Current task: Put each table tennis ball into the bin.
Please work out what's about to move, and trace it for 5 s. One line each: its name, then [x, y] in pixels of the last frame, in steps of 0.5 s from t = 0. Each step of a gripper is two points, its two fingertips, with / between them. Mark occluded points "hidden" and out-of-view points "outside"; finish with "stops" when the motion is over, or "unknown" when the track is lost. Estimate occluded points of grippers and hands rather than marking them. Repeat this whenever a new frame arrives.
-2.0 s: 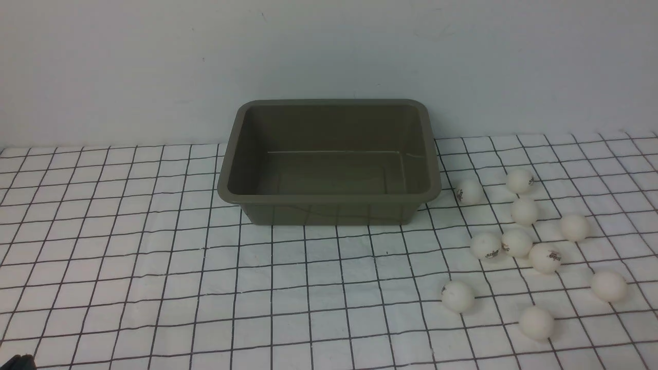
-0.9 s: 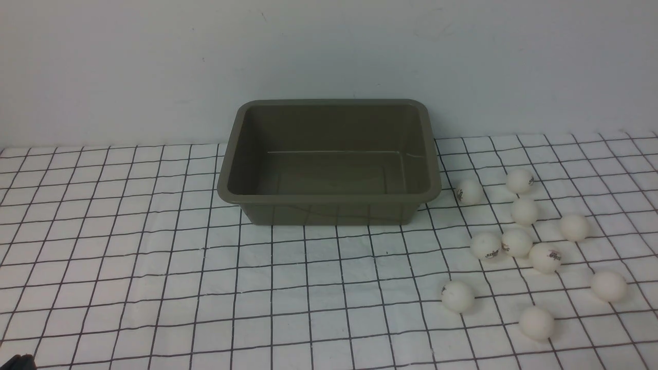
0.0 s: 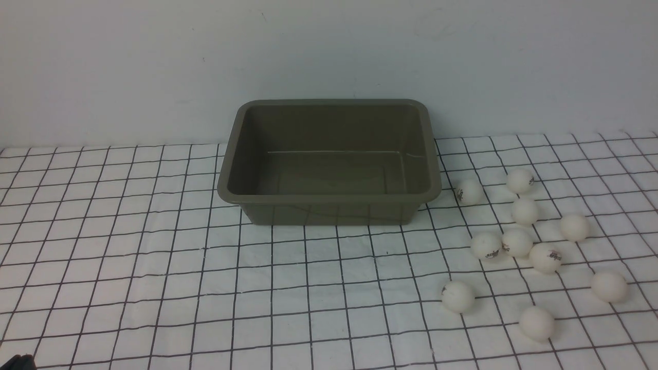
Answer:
robot's right gripper: outside outside outside [621, 212]/[621, 212] [580, 261]/[582, 260] [576, 287]/[618, 263] [576, 287]/[629, 271] [537, 317]/[584, 303] [517, 305]/[561, 291] [517, 315]/[561, 301] [518, 325]/[561, 311]

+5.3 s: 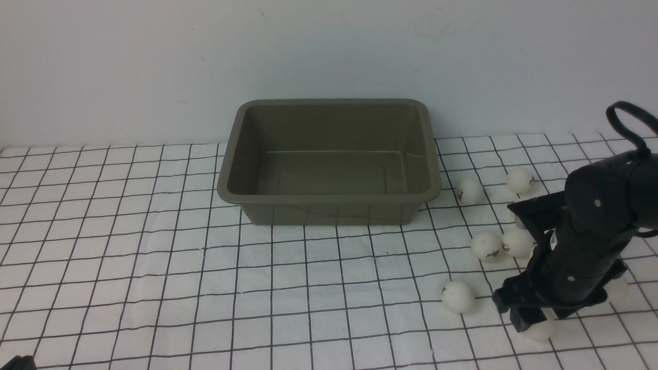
white table tennis ball: [538, 324] [529, 301] [470, 209] [410, 167] [377, 179] [352, 190] [326, 200] hidden hidden hidden [292, 204]
white table tennis ball: [458, 296] [458, 296] [458, 296] [458, 296] [458, 296] [458, 296] [458, 296] [468, 309] [482, 325] [494, 337] [502, 342]
robot's right gripper: [521, 324]/[558, 312] [524, 317]/[552, 309] [443, 165]/[469, 160] [380, 157]/[402, 151] [388, 133]/[418, 124] [459, 133]/[495, 119] [467, 280]/[501, 267] [435, 283]/[467, 271] [443, 298]/[474, 283] [472, 286]/[506, 268] [517, 335]/[555, 317]

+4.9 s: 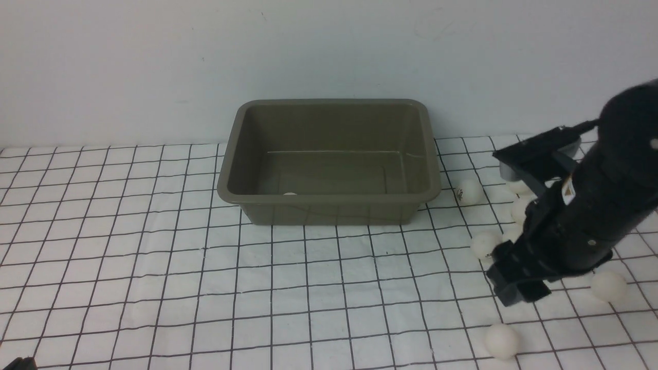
white table tennis ball: [502, 341] [503, 342] [503, 342] [495, 317] [430, 182] [390, 160] hidden hidden [347, 203] [348, 202] [353, 202]
robot's right gripper: [518, 316]/[556, 297] [499, 335]/[536, 318] [494, 342]/[528, 324] [488, 334]/[513, 321] [413, 186]/[439, 176] [368, 165]/[390, 156] [368, 170]/[397, 158] [499, 120]/[536, 112] [472, 179]/[503, 173] [455, 177]/[485, 172] [453, 195]/[482, 191]

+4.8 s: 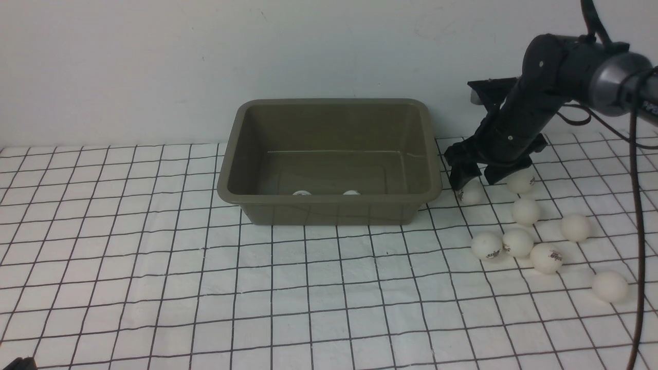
white table tennis ball: [301, 202] [301, 202] [301, 202] [301, 202] [301, 202] [301, 202] [291, 202] [286, 202] stops
white table tennis ball: [351, 202] [357, 202] [355, 202] [353, 202] [353, 202] hidden [316, 203] [313, 203] stops
white table tennis ball: [469, 192] [470, 192] [470, 137] [392, 147] [378, 159] [391, 179] [388, 158] [382, 151] [377, 149] [365, 151] [356, 153]
robot's right gripper: [454, 185]/[484, 181] [456, 198]/[478, 195] [454, 146]/[476, 143] [368, 145]/[389, 139] [363, 168]/[384, 160] [362, 172]/[387, 162] [497, 84]/[530, 78] [507, 162]/[538, 158] [508, 179]/[539, 175] [508, 184]/[534, 180] [510, 182]/[532, 178]

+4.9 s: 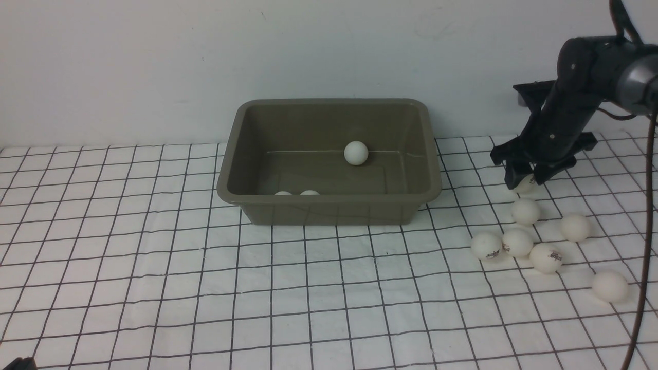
white table tennis ball: [522, 182] [521, 154] [435, 102] [385, 151] [367, 179] [356, 172] [347, 170] [340, 171] [336, 172] stops
white table tennis ball: [525, 211] [525, 211] [525, 211] [525, 211] [525, 211] [525, 211] [525, 211] [525, 211] [525, 211] [527, 211] [493, 151]
robot's right gripper: [509, 184]/[532, 180] [490, 119]/[513, 118] [371, 140]/[392, 132] [364, 164]/[385, 155] [366, 164]/[390, 155] [435, 77]/[464, 71] [556, 119]/[589, 114] [528, 177]/[559, 175] [516, 204]/[545, 202] [513, 221]/[538, 218] [468, 143]/[492, 140]

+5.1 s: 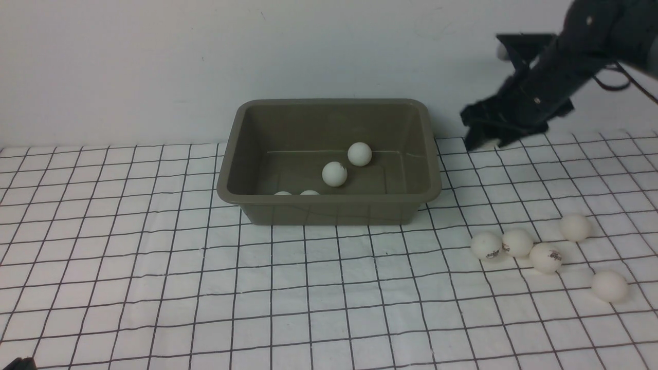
white table tennis ball: [484, 137] hidden [366, 192] [333, 192] [328, 190] stops
white table tennis ball: [575, 227] [575, 227] [575, 227] [575, 227] [575, 227] [575, 227] [575, 227] [575, 227] [577, 228] [528, 210] [466, 188]
robot's right gripper: [427, 114]/[450, 110] [359, 139]/[382, 130] [358, 166]/[381, 156] [378, 142]/[404, 129] [540, 89]/[575, 79] [576, 202]/[611, 197] [564, 211]/[596, 206] [563, 223]/[595, 217] [563, 235]/[594, 232] [557, 212]/[584, 210] [404, 88]/[428, 83]

